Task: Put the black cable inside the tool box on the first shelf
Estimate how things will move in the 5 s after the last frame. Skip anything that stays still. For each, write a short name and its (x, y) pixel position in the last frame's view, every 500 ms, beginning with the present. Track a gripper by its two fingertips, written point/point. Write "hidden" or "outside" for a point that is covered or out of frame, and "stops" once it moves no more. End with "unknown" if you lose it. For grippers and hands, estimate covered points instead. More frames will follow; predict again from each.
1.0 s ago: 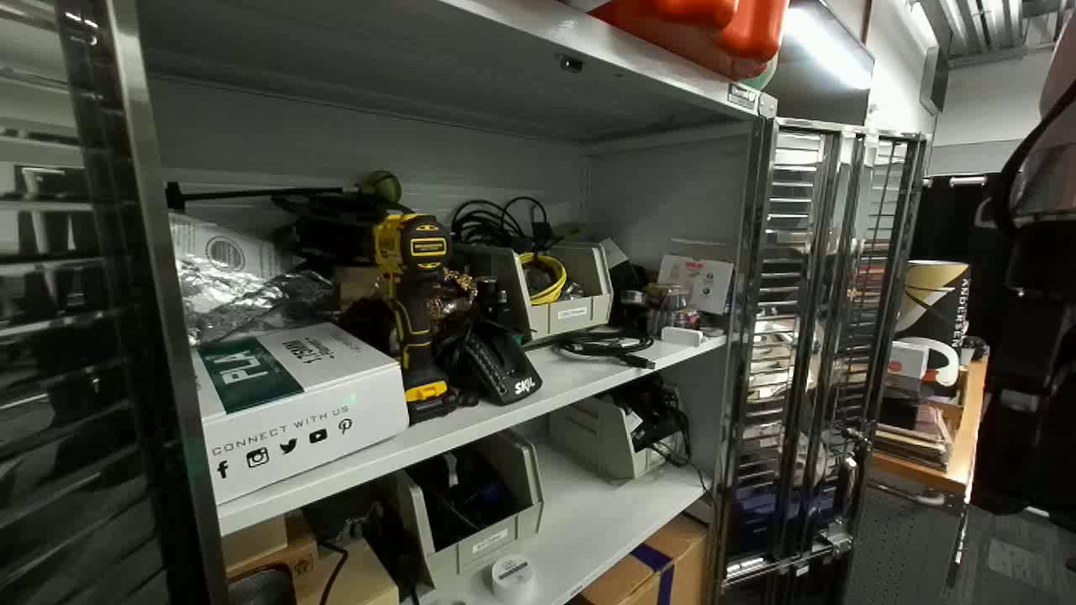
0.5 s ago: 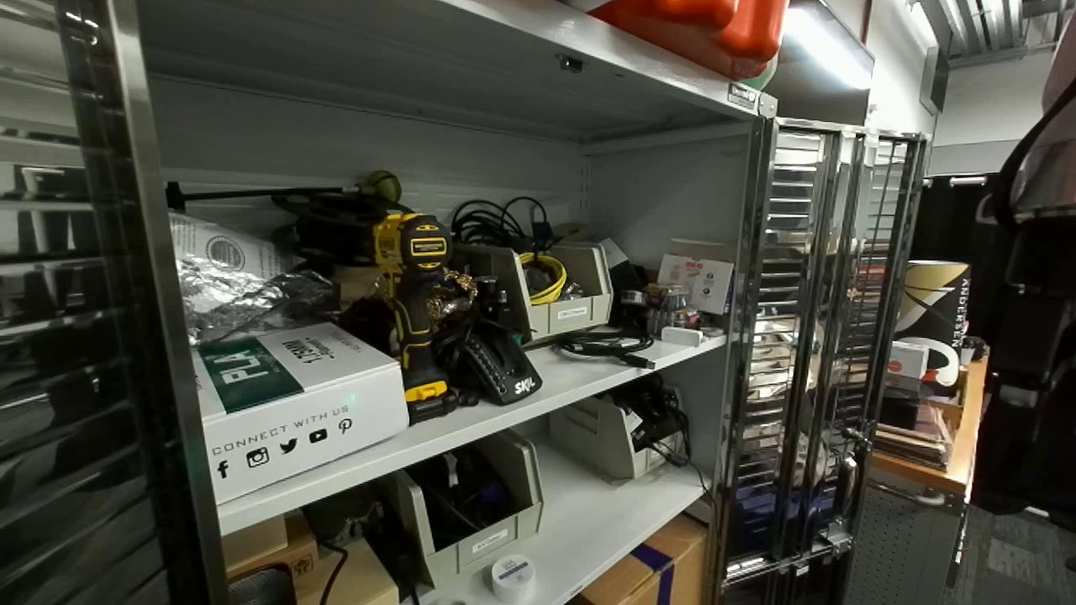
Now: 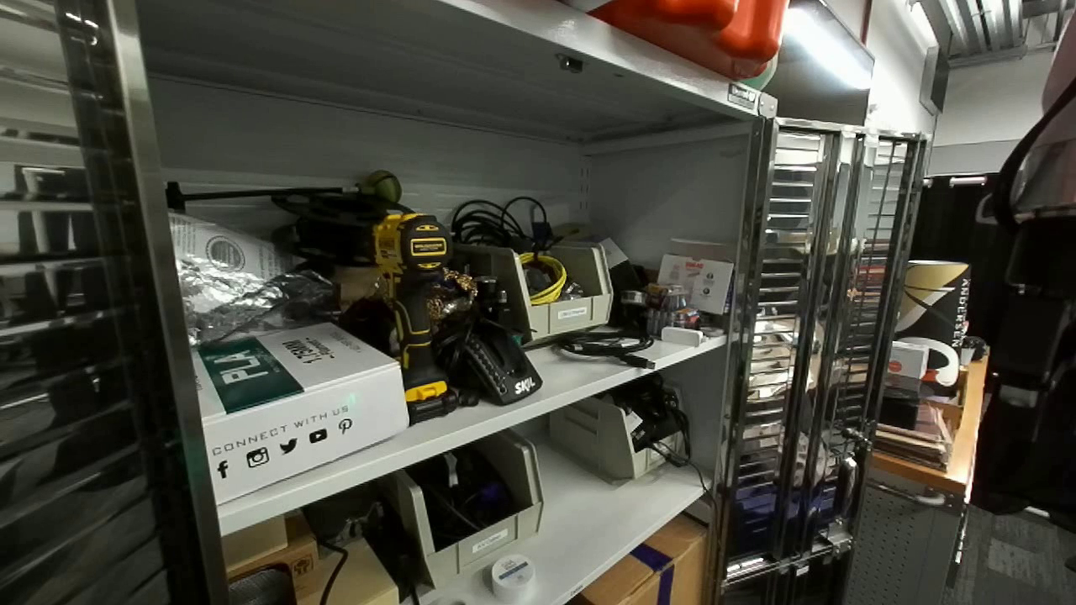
coiled black cable: (607, 350) (607, 350) (607, 350) (607, 350) (607, 350) (607, 350) (607, 350) (607, 349) (605, 349) (612, 339) (620, 317)
gripper: (1053, 433)/(1013, 439) (993, 426)/(946, 435) (876, 422)/(827, 432) (765, 338)/(716, 343) (714, 323)/(667, 325) (672, 329)/(627, 326) (671, 345)/(626, 343) (658, 354)/(635, 352) (644, 354)/(636, 353) (652, 323)/(645, 323) (672, 307)/(666, 307)

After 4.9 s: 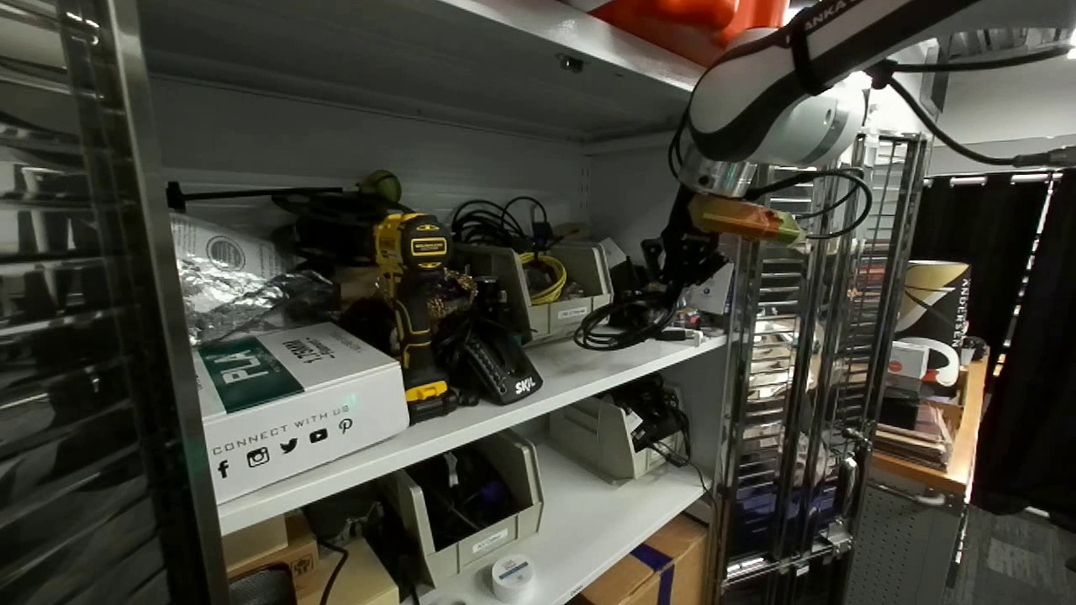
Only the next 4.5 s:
coiled black cable: (624, 324) (611, 296) (587, 256) (570, 260) (556, 260) (548, 256) (548, 261) stops
gripper: (669, 307)/(662, 306) (661, 289)/(654, 288) (629, 250)/(623, 248) (610, 267)/(605, 265) (588, 253)/(583, 251) (569, 261)/(564, 258) (564, 269)/(546, 261) (624, 256)/(582, 242) (670, 269)/(623, 247) (820, 307)/(769, 288)

